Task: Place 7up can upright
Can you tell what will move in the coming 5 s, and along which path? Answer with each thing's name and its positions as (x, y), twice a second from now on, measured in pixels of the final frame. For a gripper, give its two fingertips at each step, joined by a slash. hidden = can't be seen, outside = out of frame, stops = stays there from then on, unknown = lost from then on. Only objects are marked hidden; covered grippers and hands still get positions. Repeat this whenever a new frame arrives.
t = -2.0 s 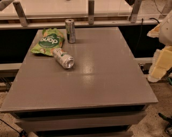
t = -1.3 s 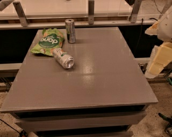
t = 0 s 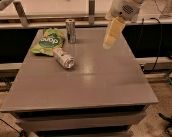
robot gripper with yellow fingers: (106, 47)/(106, 17) (93, 49)/(94, 19) (81, 50)/(83, 20) (69, 53)/(73, 23) (59, 59)/(65, 28) (52, 62)/(62, 32) (50, 61)/(66, 33) (47, 58)/(73, 37) (44, 56)/(75, 41) (42, 58)/(74, 44) (44, 61)/(72, 47)

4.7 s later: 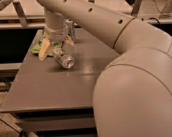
silver 7up can: (63, 58) (63, 58) (64, 58) (65, 56) (69, 52) (77, 58) (83, 57) (83, 53) (81, 52) (79, 50) (78, 49)
robot gripper with yellow fingers: (41, 59)/(73, 45) (45, 61)/(72, 48) (51, 62)/(70, 51) (57, 60)/(68, 51) (61, 57)/(70, 47) (68, 64)/(74, 52) (74, 62)/(79, 50) (76, 56)/(80, 45) (75, 53)/(78, 42) (74, 50)/(77, 39) (73, 50)/(76, 39)

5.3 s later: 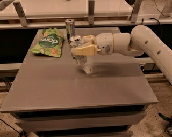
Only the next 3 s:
silver 7up can: (78, 50) (80, 54) (80, 54) (79, 54) (80, 56) (81, 57) (83, 59)
robot gripper with yellow fingers: (73, 51)/(76, 40) (75, 55)/(78, 43) (75, 54)/(77, 43) (74, 55)/(77, 44) (75, 58)/(78, 46) (79, 62)/(80, 41) (83, 66)/(82, 37)

